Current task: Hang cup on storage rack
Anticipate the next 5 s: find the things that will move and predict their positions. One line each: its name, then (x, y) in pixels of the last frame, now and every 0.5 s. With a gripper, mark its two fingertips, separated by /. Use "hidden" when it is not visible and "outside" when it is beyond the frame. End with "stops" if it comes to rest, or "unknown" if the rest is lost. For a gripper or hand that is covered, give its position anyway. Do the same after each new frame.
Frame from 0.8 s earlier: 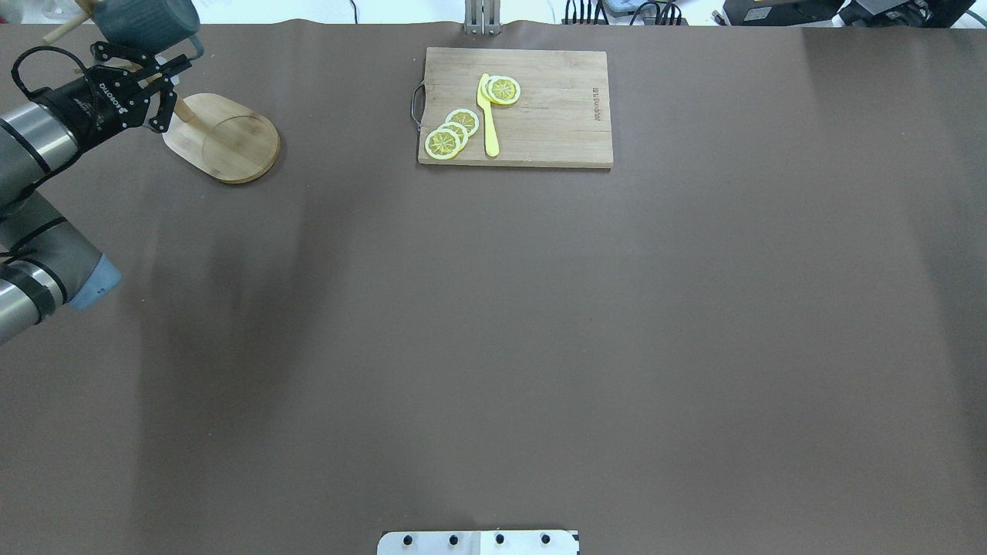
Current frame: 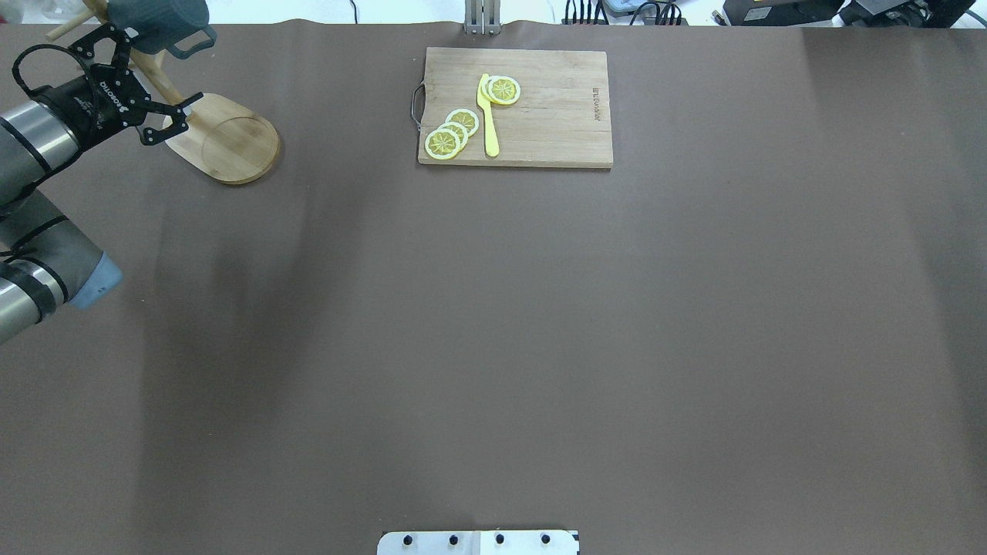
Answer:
robot's left gripper: (201, 92)/(160, 33) (195, 82)/(151, 20) (160, 84)/(114, 16) (118, 123)/(84, 64) (56, 157)/(61, 146) outside/(30, 153) outside outside outside outside outside

